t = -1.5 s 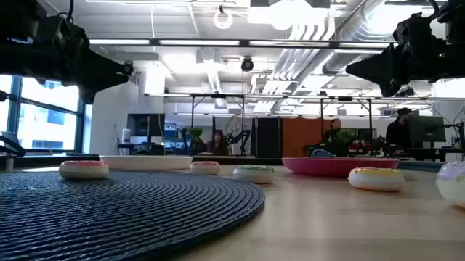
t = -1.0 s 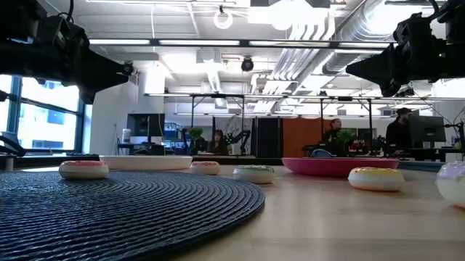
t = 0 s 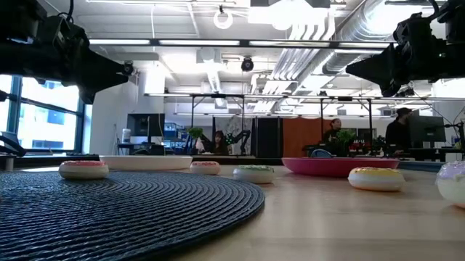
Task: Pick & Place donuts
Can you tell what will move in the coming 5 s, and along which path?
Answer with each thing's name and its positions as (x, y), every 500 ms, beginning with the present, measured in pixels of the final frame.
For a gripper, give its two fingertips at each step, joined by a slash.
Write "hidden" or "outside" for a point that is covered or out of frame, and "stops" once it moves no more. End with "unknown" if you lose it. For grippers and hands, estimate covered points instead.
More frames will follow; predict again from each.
robot's left gripper: (127, 82)/(124, 73) (127, 82)/(124, 73) (127, 82)/(124, 73) (127, 82)/(124, 73) (127, 82)/(124, 73) (128, 57)/(126, 47) (127, 40)/(125, 30) (132, 39)/(131, 28) (146, 59)/(146, 50) (148, 63)/(149, 55) (148, 63)/(149, 55)
robot's right gripper: (347, 69)/(347, 69) (347, 69)/(347, 69) (347, 69)/(347, 69) (347, 69)/(347, 69) (347, 69)/(347, 69) (347, 58)/(347, 58) (348, 50)/(347, 54) (333, 25)/(330, 34) (399, 79)/(389, 93) outside outside

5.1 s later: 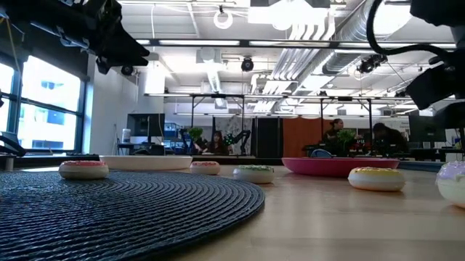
large white-frosted donut: hidden hidden hidden (344, 157) (352, 160) (359, 162) stops
large purple-frosted donut: (462, 184) (462, 184) (462, 184) (462, 184) (462, 184) (462, 184) (462, 184) (461, 182) (452, 161) (422, 137) (375, 143)
pink plate: (341, 167) (341, 167) (341, 167) (342, 167) (347, 167) stops
robot's right gripper: outside (338, 111)/(338, 111) (332, 136)/(332, 136) (344, 161)/(344, 160) (359, 161)/(357, 156) (347, 131)/(345, 128) (399, 99)/(383, 110) outside outside (350, 96)/(349, 97) (325, 131)/(325, 131)

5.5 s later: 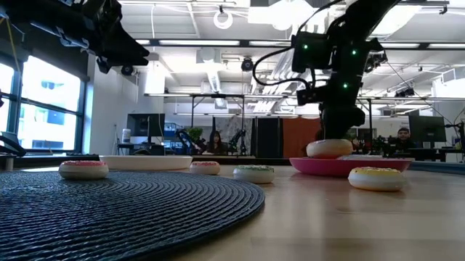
large purple-frosted donut: (329, 149) (326, 151) (321, 154) stops
large mint donut with dark drizzle: hidden hidden hidden hidden hidden hidden hidden hidden hidden (122, 61) (224, 79)
small pink sprinkled donut: (84, 170) (84, 170) (84, 170) (84, 170) (84, 170) (80, 170) (69, 169) (63, 169) (66, 169) stops
round blue woven placemat: (109, 207) (109, 207) (109, 207) (109, 207) (109, 207) (102, 206) (89, 203) stops
robot's left gripper: (148, 62)/(149, 55) (148, 63)/(148, 56) (124, 72)/(115, 63) (40, 40)/(11, 15) outside outside outside outside outside outside (250, 68)/(251, 67)
robot's right gripper: (326, 153)/(326, 153) (324, 154)/(322, 151) (319, 140)/(316, 138) (313, 138)/(311, 135) (296, 133)/(296, 130) (287, 129)/(289, 129) (283, 127)/(285, 126) (280, 125)/(281, 124) (280, 125)/(281, 124) (285, 86)/(285, 87) (380, 65)/(379, 67)

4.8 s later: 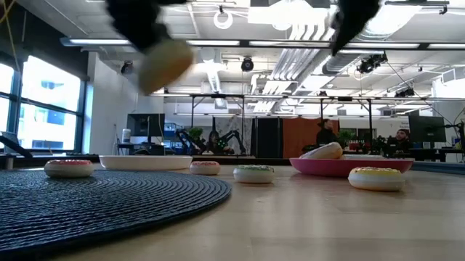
large mint donut with dark drizzle: (164, 66) (313, 99) (341, 135) (340, 145) (339, 151) stops
small pink sprinkled donut: (205, 168) (205, 168) (205, 168) (205, 168) (205, 168) (205, 168) (205, 168) (202, 161) (192, 136) (180, 107) (172, 128)
robot's left gripper: (172, 72)/(171, 71) (308, 99)/(308, 99) (332, 135)/(333, 135) (315, 132)/(324, 133) (251, 92)/(252, 92) (170, 64)/(166, 58) (105, 116)/(92, 109) (104, 123)/(90, 118) (103, 124)/(89, 119) (73, 132)/(61, 129) (71, 129)/(61, 126)
robot's right gripper: (334, 54)/(333, 57) (412, 88)/(411, 88) (441, 116)/(440, 113) (423, 119)/(424, 116) (404, 119)/(405, 119) (307, 60)/(306, 65) (232, 127)/(232, 127) (192, 171)/(197, 166) (190, 161)/(193, 158) (169, 106)/(171, 106) (167, 125)/(168, 125)

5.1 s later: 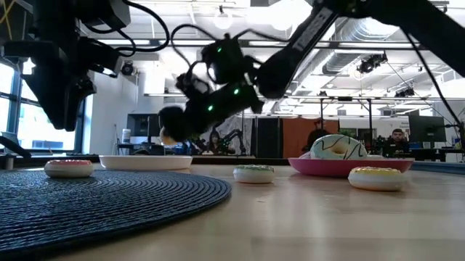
small pink sprinkled donut: (171, 135) (166, 154) (163, 162) hidden hidden hidden hidden hidden hidden hidden hidden
small pink sprinkled donut: (69, 169) (69, 169) (69, 169) (69, 169) (83, 157) (100, 143) (116, 128) (136, 127) (140, 147) (145, 153) (143, 156)
robot's left gripper: (71, 129)/(61, 127) (72, 129)/(62, 127) (72, 128)/(63, 127) (93, 125)/(81, 118) (82, 152)/(68, 147) (79, 163)/(71, 162) (112, 127)/(112, 127) (136, 123)/(136, 123) (137, 145)/(137, 145) (129, 157)/(129, 157) (138, 148)/(137, 148)
robot's right gripper: (163, 134)/(164, 133) (156, 153)/(160, 151) (147, 138)/(157, 132) (179, 103)/(185, 100) (208, 82)/(213, 78) (220, 74)/(225, 68) (231, 69)/(235, 62) (239, 94)/(240, 91) (274, 119)/(267, 125) (254, 138)/(249, 142) (258, 149)/(254, 154)

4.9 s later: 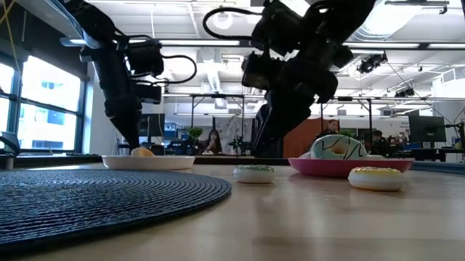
small green sprinkled donut: (254, 174) (254, 174) (254, 174) (253, 174) (243, 164) (199, 117) (181, 140) (175, 152) (171, 160) hidden hidden
robot's left gripper: (138, 148)/(137, 148) (138, 148)/(138, 147) (156, 141)/(156, 139) (138, 146)/(137, 145) (142, 145)/(142, 144) (143, 143)/(144, 142) (144, 99)/(146, 98) (139, 95)/(141, 93) (135, 97)/(137, 96) stops
robot's right gripper: (257, 148)/(253, 153) (256, 148)/(251, 153) (256, 149)/(251, 153) (254, 152)/(249, 157) (248, 173)/(246, 175) (197, 115)/(197, 115) (173, 136)/(173, 136) (165, 159)/(168, 159) (161, 150)/(169, 149) (228, 98)/(228, 101) (372, 104)/(361, 114)

